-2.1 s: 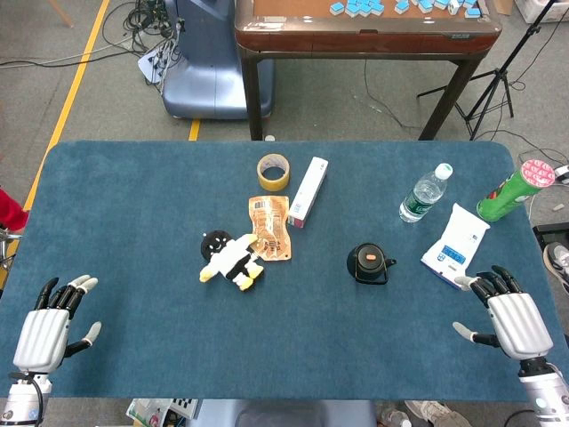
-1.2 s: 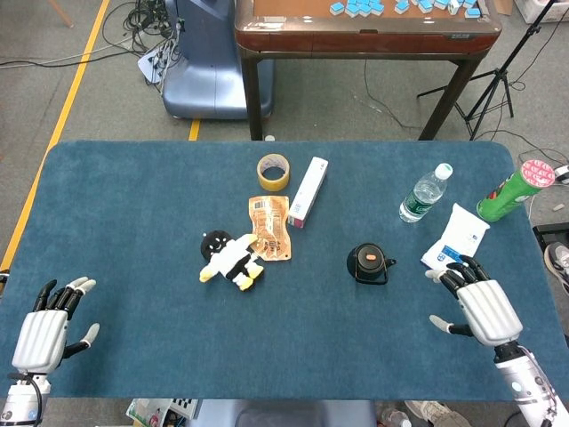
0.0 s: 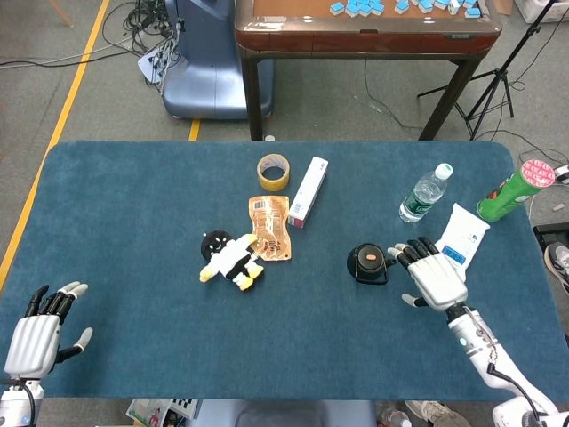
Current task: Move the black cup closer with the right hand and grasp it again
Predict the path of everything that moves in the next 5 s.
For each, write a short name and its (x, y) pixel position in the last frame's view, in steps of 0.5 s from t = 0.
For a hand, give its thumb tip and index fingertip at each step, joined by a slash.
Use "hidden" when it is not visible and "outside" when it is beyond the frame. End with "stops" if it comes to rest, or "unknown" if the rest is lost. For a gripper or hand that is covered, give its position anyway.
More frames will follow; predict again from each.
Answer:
black teapot-like cup with handle: (369, 263) (369, 263) (363, 264) (353, 268) (354, 268) (354, 268) (369, 261) (381, 261) (390, 259) (395, 259) (397, 258)
left robot hand: (90, 329)/(86, 286) (89, 330)/(84, 286) (87, 330)/(82, 286) (84, 330)/(78, 287) (80, 332)/(75, 289) (82, 333)/(76, 290) (83, 332)/(77, 289) (85, 331)/(80, 288) (88, 329)/(84, 286) stops
right robot hand: (403, 296)/(389, 250) (397, 281)/(382, 237) (376, 280)/(357, 237) (346, 292)/(323, 250) (333, 309)/(307, 269) (340, 313)/(316, 279) (355, 297)/(335, 262) (364, 290)/(347, 254) (387, 284)/(372, 246) (402, 279)/(390, 241) (411, 276)/(400, 237)

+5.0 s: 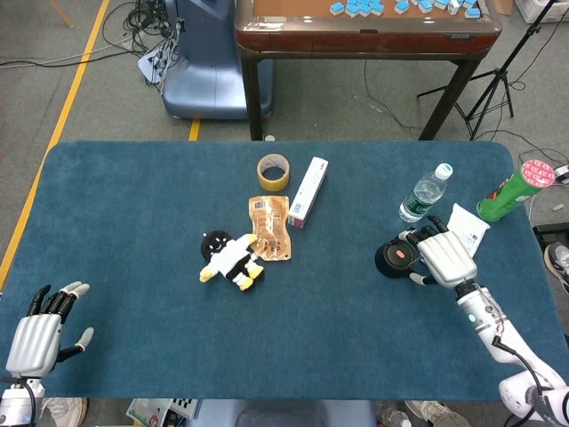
black teapot-like cup with handle: (397, 258) (397, 258) (397, 258) (397, 268) (397, 269) (397, 269) (397, 275) (393, 289) (387, 302) stops
right robot hand: (411, 276)/(400, 237) (407, 270)/(393, 229) (411, 267)/(397, 227) (415, 283)/(401, 241) (421, 298)/(407, 253) (413, 282)/(400, 239) (416, 291)/(402, 249) (419, 315)/(405, 271) (418, 340)/(402, 294) (412, 346)/(399, 308) (404, 346)/(394, 313)

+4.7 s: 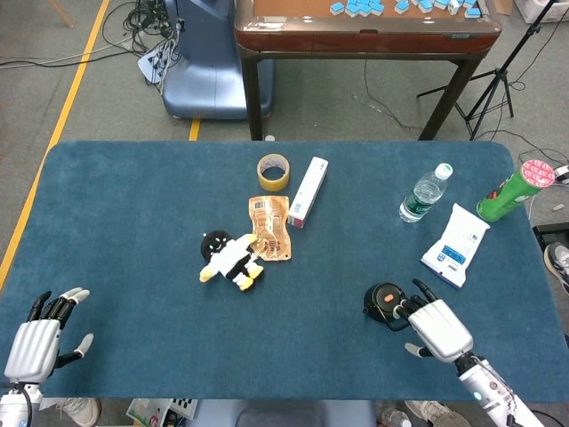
right robot hand: (406, 345)/(396, 312) (403, 346)/(393, 313) (403, 345)/(393, 312) (403, 344)/(393, 311) (403, 346)/(393, 313) (402, 348)/(393, 316) (404, 353)/(397, 324) (406, 357)/(400, 333) (397, 342)/(405, 333) (382, 321)/(396, 310) (364, 304)/(388, 291)

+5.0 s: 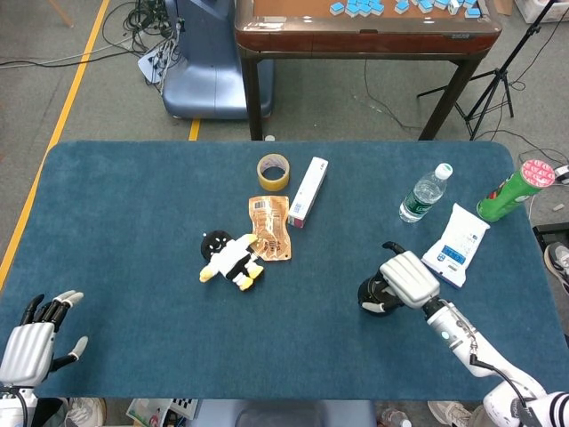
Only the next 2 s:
black teapot-like cup with handle: (380, 295) (381, 291) (381, 288) (385, 286) (387, 284)
right robot hand: (364, 304)/(388, 291) (362, 290)/(388, 287) (361, 278)/(387, 285) (366, 276)/(387, 285) (369, 275)/(388, 284)

